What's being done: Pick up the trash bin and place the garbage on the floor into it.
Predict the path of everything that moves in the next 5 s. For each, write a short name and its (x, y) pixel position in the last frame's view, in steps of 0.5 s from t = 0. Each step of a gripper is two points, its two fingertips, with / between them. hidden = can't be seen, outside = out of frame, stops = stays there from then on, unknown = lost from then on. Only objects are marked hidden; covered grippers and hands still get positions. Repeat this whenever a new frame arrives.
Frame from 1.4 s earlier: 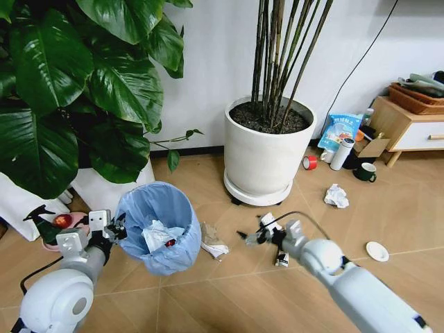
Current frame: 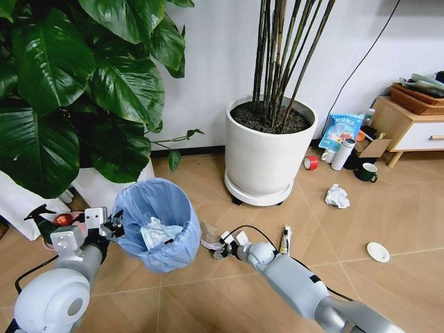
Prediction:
trash bin with blue liner: (157, 225) (157, 225) (157, 225) (162, 232) (170, 232) (173, 228) (172, 224) (171, 224) (170, 225) stops
torn cardboard scrap: (213, 242) (215, 228) (217, 214) (221, 180) (195, 170) (175, 191) (172, 217) (170, 228) (168, 230) stops
robot's left gripper: (121, 213)/(121, 213) (121, 213)/(121, 213) (122, 213)/(122, 213) (129, 219)/(129, 219) (138, 221)/(138, 221) (143, 209)/(143, 209) (143, 208)/(143, 208) (138, 211)/(138, 211) stops
robot's right gripper: (222, 239)/(210, 250) (219, 244)/(215, 247) (221, 233)/(221, 233) (240, 194)/(239, 194) (209, 180)/(209, 180) (187, 206)/(187, 207) (193, 196)/(182, 209) (256, 175)/(235, 187) (304, 226)/(284, 232) (301, 240)/(281, 239) (295, 248)/(276, 246)

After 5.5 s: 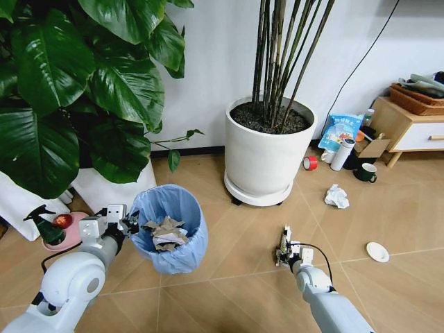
trash bin with blue liner: (169, 228) (169, 228) (171, 230) (172, 231) (172, 231) (172, 230) (171, 231) (169, 232) (170, 236) (171, 239) (172, 241)
torn cardboard scrap: (166, 234) (167, 234) (169, 235) (170, 236) (169, 236) (169, 236) (167, 238) (165, 241) (166, 243) (166, 246) (169, 248)
black and white wrapper: (284, 246) (283, 239) (251, 209) (211, 184) (177, 203) (177, 217) (179, 221) (178, 223) (178, 226) (179, 229) (180, 231)
white cup lid: (378, 252) (378, 252) (378, 252) (378, 252) (378, 252) (378, 252) (378, 252) (378, 252) (366, 252) hidden (318, 255)
crumpled white paper: (337, 197) (337, 197) (337, 197) (337, 197) (337, 197) (337, 197) (337, 197) (337, 197) (328, 198) (316, 198) (287, 198)
robot's left gripper: (138, 213)/(138, 213) (138, 213)/(138, 213) (140, 215)/(140, 215) (143, 216)/(143, 216) (142, 215)/(142, 215) (141, 214)/(142, 214) (140, 215)/(140, 215) (138, 218)/(138, 218) (138, 221)/(138, 221) (138, 224)/(138, 224) (139, 225)/(140, 225)
robot's right gripper: (286, 250)/(277, 249) (281, 246)/(280, 246) (265, 206)/(264, 207) (205, 188)/(204, 189) (181, 205)/(178, 208) (188, 195)/(173, 208) (238, 172)/(215, 183) (283, 189)/(258, 198) (299, 190)/(274, 197) stops

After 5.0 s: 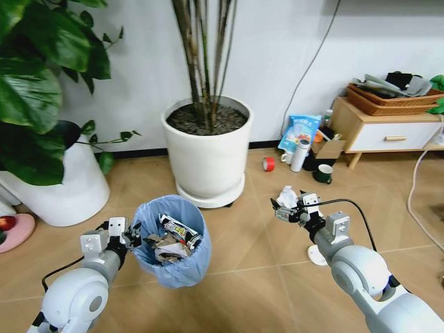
white cup lid: (318, 255) (282, 256) (280, 256) (279, 257) (279, 257) (279, 257) (279, 257) (279, 254) (279, 250) (280, 246) (272, 205)
crumpled white paper: (287, 198) (257, 200) stops
robot's left gripper: (139, 225)/(140, 225) (140, 224)/(140, 224) (142, 224)/(142, 224) (141, 225)/(141, 225) (140, 219)/(140, 219) (142, 219)/(142, 219) (142, 218)/(142, 218) (141, 216)/(141, 216) (141, 217)/(141, 217) (141, 217)/(141, 217) (143, 221)/(144, 221)
robot's right gripper: (298, 192)/(273, 199) (310, 204)/(286, 209) (318, 219)/(296, 225) (304, 233)/(286, 240) (305, 248)/(288, 257) (303, 246)/(286, 255) (300, 246)/(283, 254) (293, 250)/(281, 254) (285, 252)/(283, 253) (285, 245)/(285, 246) (282, 195)/(282, 195)

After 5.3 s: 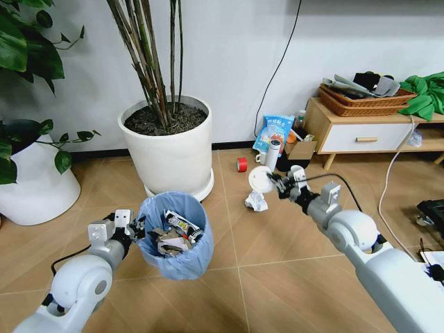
trash bin with blue liner: (176, 235) (189, 221) (202, 216) (209, 212) (200, 216) (188, 232) (181, 245) (179, 248) (181, 246) (183, 243) (185, 240)
torn cardboard scrap: (171, 242) (183, 228) (197, 220) (204, 216) (195, 222) (183, 239) (176, 252) (174, 256) (176, 253) (178, 250) (180, 248)
black and white wrapper: (184, 226) (196, 212) (210, 207) (217, 205) (208, 210) (197, 225) (191, 237) (190, 241) (192, 238) (194, 235) (196, 233)
white cup lid: (262, 179) (234, 160) (220, 178) (207, 193) (193, 204) (180, 219) (173, 230) (172, 233) (173, 230) (174, 227) (176, 225)
crumpled white paper: (256, 200) (256, 200) (256, 200) (256, 200) (256, 200) (256, 200) (256, 200) (256, 203) (258, 210) (259, 217) (259, 220)
robot's left gripper: (145, 218)/(145, 218) (160, 204)/(160, 204) (183, 194)/(183, 194) (182, 193)/(182, 193) (172, 199)/(172, 199) (155, 210)/(156, 210) (148, 231)/(148, 231) (148, 231)/(148, 231) (148, 230)/(148, 230) (150, 224)/(150, 224) (153, 222)/(153, 222)
robot's right gripper: (266, 170)/(266, 170) (242, 153)/(242, 153) (220, 171)/(220, 171) (224, 175)/(215, 183) (250, 168)/(229, 181) (291, 183)/(267, 191) (306, 198)/(282, 203) (303, 202)/(279, 207) (301, 202)/(277, 207) (297, 210)/(277, 214) (274, 220)/(257, 225)

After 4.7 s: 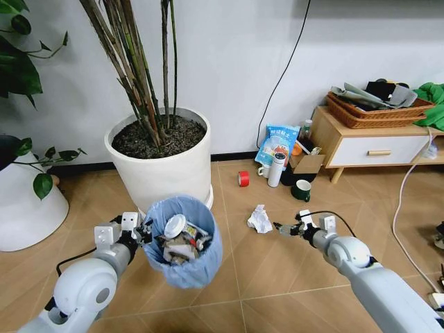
trash bin with blue liner: (184, 241) (185, 239) (187, 241) (187, 241) (187, 241) (187, 241) (188, 241) (191, 241) (198, 236) (216, 229) (225, 224)
torn cardboard scrap: (178, 249) (181, 248) (183, 248) (182, 248) (182, 248) (182, 248) (183, 248) (186, 248) (193, 243) (210, 234) (218, 228)
black and white wrapper: (194, 234) (197, 233) (199, 234) (198, 234) (198, 234) (199, 234) (200, 234) (204, 234) (211, 230) (228, 222) (236, 217)
white cup lid: (175, 226) (177, 225) (179, 225) (178, 225) (178, 225) (179, 224) (180, 224) (184, 224) (192, 220) (210, 213) (219, 207)
crumpled white paper: (259, 220) (259, 220) (259, 220) (259, 219) (261, 218) (263, 217) (267, 213) (275, 189) (257, 155) (241, 151) (227, 159)
robot's left gripper: (151, 223)/(151, 223) (153, 221)/(153, 221) (155, 222)/(156, 222) (155, 222)/(155, 222) (155, 221)/(155, 221) (155, 221)/(155, 221) (156, 221)/(156, 221) (160, 220)/(160, 220) (166, 216)/(166, 216) (186, 210)/(187, 210) (196, 199)/(196, 199)
robot's right gripper: (292, 219)/(274, 223) (266, 218)/(250, 223) (265, 221)/(249, 225) (264, 222)/(250, 225) (261, 225)/(256, 226) (259, 226)/(259, 226) (265, 217)/(265, 217) (275, 197)/(275, 197) (257, 163)/(257, 163) (244, 153)/(244, 153) (226, 179)/(226, 179)

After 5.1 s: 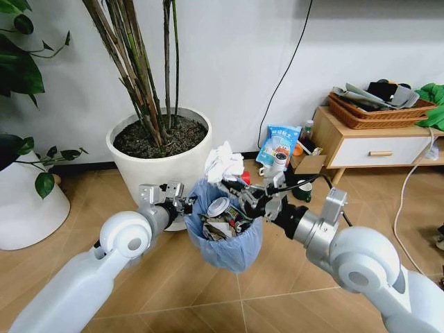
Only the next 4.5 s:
trash bin with blue liner: (224, 224) (222, 222) (206, 231) (196, 241) (193, 248) (192, 251) stops
torn cardboard scrap: (217, 228) (216, 228) (201, 237) (190, 249) (188, 257) (187, 262) (187, 263) stops
black and white wrapper: (235, 217) (233, 215) (218, 223) (208, 234) (206, 241) (205, 245) stops
crumpled white paper: (224, 164) (207, 206) (194, 214) (184, 224) (180, 233) (179, 236) stops
robot's left gripper: (195, 199)/(195, 199) (194, 198)/(194, 198) (178, 205)/(178, 205) (166, 212)/(167, 212) (161, 224)/(161, 224) (161, 228)/(161, 228) stops
robot's right gripper: (225, 184)/(224, 184) (227, 189)/(216, 197) (268, 165)/(244, 176) (313, 182)/(284, 190) (323, 192)/(292, 197) (321, 197)/(289, 203) (320, 198)/(288, 204) (319, 200)/(287, 206) stops

